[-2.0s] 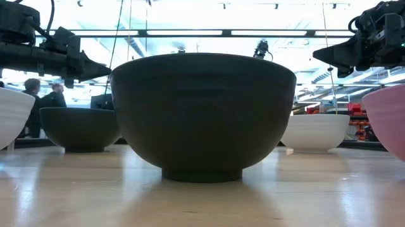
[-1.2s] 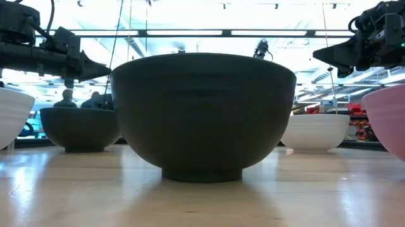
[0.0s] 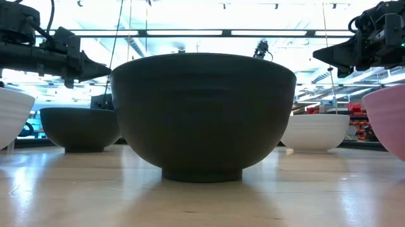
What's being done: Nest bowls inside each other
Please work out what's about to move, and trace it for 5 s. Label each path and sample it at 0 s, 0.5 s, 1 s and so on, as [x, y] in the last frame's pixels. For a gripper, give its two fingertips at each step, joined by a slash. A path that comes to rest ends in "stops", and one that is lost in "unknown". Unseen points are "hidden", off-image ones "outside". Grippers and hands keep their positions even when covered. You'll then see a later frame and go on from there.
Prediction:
robot's right gripper: [312, 56]/[312, 57] [312, 56]/[312, 57] [312, 56]/[312, 56] [312, 42]/[312, 43] [312, 42]/[312, 43] [312, 33]/[312, 34] [298, 48]/[300, 49] [300, 88]/[304, 87] [315, 102]/[319, 102] [328, 121]/[332, 121] [321, 130]/[325, 129]

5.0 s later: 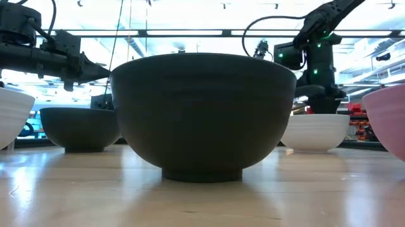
white bowl: [313, 132] [308, 128] [302, 124] hidden hidden hidden hidden hidden hidden hidden hidden
robot's right gripper: [321, 130]/[325, 129] [319, 135]/[321, 134] [307, 118]/[307, 118] [266, 78]/[266, 78] [237, 81]/[237, 81] [222, 100]/[222, 100] [236, 114]/[236, 114] [235, 113]/[235, 113] [233, 112]/[235, 113] [232, 95]/[234, 96] [230, 88]/[230, 88]

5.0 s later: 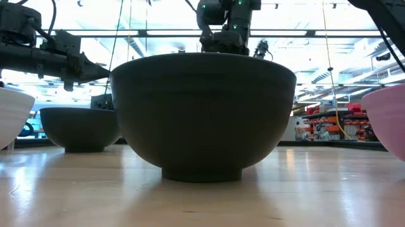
dark grey bowl: [82, 129] [82, 129] [82, 129] [82, 129] [82, 129] [82, 129] [82, 129] [82, 129] [85, 129] [112, 122] [144, 89]
robot's left gripper: [110, 75]/[111, 75] [110, 76]/[111, 75] [111, 74]/[111, 73] [105, 72]/[106, 71] [92, 91]/[93, 90] [76, 105]/[78, 104] [74, 113]/[78, 112] [76, 126]/[80, 126] [86, 132]/[88, 132] [103, 122]/[103, 122] [130, 88]/[130, 88]
robot's right gripper: [230, 88]/[230, 88] [242, 112]/[242, 112] [237, 107]/[238, 107] [247, 94]/[248, 94] [250, 53]/[250, 53] [263, 37]/[263, 38] [272, 51]/[273, 52] [274, 64]/[275, 64] stops

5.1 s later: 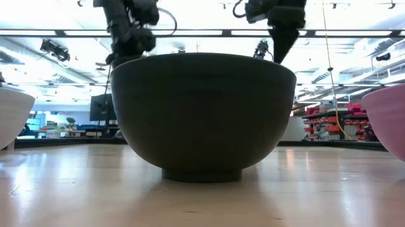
dark grey bowl: [151, 81] [179, 69] [202, 59] hidden hidden hidden hidden hidden hidden hidden hidden
robot's left gripper: [138, 79]/[138, 79] [164, 60]/[164, 60] [197, 72]/[197, 72] [201, 98]/[201, 98] [203, 106]/[204, 106] [201, 115]/[201, 115] [196, 115]/[198, 113] [199, 103]/[204, 98] [196, 92]/[202, 86] [183, 88]/[189, 84] [179, 90]/[183, 88]
robot's right gripper: [277, 68]/[277, 68] [303, 89]/[304, 88] [319, 94]/[320, 94] [323, 110]/[324, 109] [316, 108]/[317, 108] [315, 108]/[315, 108] [315, 108]/[315, 108] [314, 108]/[315, 108] [311, 107]/[312, 107] [272, 81]/[273, 82] [242, 74]/[242, 74]

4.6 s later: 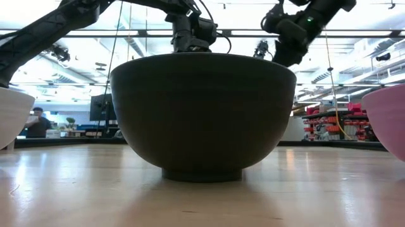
robot's left gripper: [183, 88]/[188, 85] [178, 90]/[182, 89] [178, 89]/[182, 88] [179, 89]/[183, 87] [173, 91]/[177, 90] [171, 92]/[174, 91] [170, 92]/[173, 91] [170, 92]/[174, 91] [183, 86]/[185, 85] [187, 69]/[189, 67] [188, 65]/[190, 64]
robot's right gripper: [266, 77]/[266, 77] [236, 77]/[237, 77] [218, 86]/[218, 86] [203, 98]/[203, 98] [188, 80]/[188, 80] [181, 78]/[181, 78] [171, 95]/[171, 95] [199, 85]/[199, 86] [245, 72]/[245, 73] [289, 73]/[289, 73] [308, 87]/[308, 87]

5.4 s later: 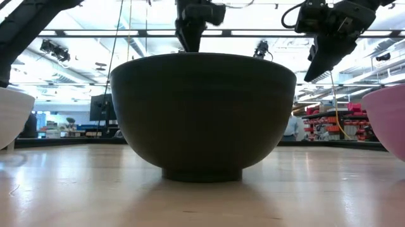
robot's left gripper: [192, 60]/[193, 59] [197, 25]/[199, 23] [186, 62]/[187, 61] [152, 78]/[154, 77] [96, 87]/[97, 85] [58, 85]/[59, 83] [12, 74]/[11, 70] outside outside outside outside
robot's right gripper: [306, 81]/[306, 82] [298, 75]/[297, 76] [297, 74]/[296, 75] [296, 74]/[296, 75] [306, 79]/[306, 79] [339, 79]/[339, 80] [353, 70]/[353, 71] [350, 70]/[350, 71] stops

